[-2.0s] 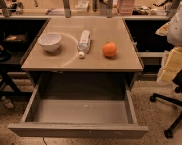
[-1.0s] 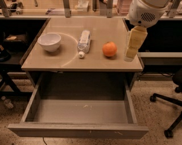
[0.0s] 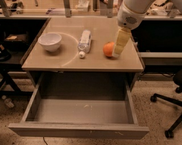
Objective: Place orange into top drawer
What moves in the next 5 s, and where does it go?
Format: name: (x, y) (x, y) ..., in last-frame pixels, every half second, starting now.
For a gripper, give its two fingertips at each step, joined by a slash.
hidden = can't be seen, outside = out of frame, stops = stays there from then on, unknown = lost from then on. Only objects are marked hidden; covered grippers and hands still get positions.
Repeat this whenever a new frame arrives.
orange: (109, 49) (109, 49) (109, 49) (109, 49) (109, 49) (109, 49) (110, 49) (110, 48) (111, 48) (118, 45) (117, 53)
robot gripper with yellow fingers: (115, 56)/(114, 50) (112, 53)/(111, 46) (110, 53)/(109, 46) (109, 55)/(109, 47) (109, 58)/(110, 49) (109, 58)/(110, 49) (109, 56)/(110, 48) (109, 55)/(110, 47) (110, 56)/(111, 47) (115, 55)/(116, 45) (114, 64)/(115, 53)

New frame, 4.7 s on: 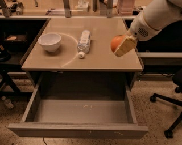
orange: (120, 44) (116, 58) (113, 69) (111, 79) (108, 84) (105, 88) (100, 93) (95, 97) (94, 100) (94, 102) (95, 104)
robot gripper with yellow fingers: (117, 55)/(117, 44) (113, 69)/(113, 57) (110, 80)/(110, 68) (107, 91)/(108, 78) (104, 96)/(106, 83) (101, 99)/(103, 86) (96, 103)/(98, 91) (91, 107)/(93, 96) (89, 108)/(92, 98) (89, 110)/(92, 100) (90, 112)/(92, 102)

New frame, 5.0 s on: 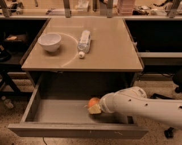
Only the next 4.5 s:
robot gripper with yellow fingers: (90, 112)/(92, 102) (90, 112)/(92, 102) (90, 112)/(92, 102) (89, 113)/(92, 102) (86, 115)/(93, 100) (83, 115)/(93, 100) (80, 115)/(94, 100) (84, 111)/(99, 97) (102, 101)/(114, 91) (120, 90)/(129, 84)

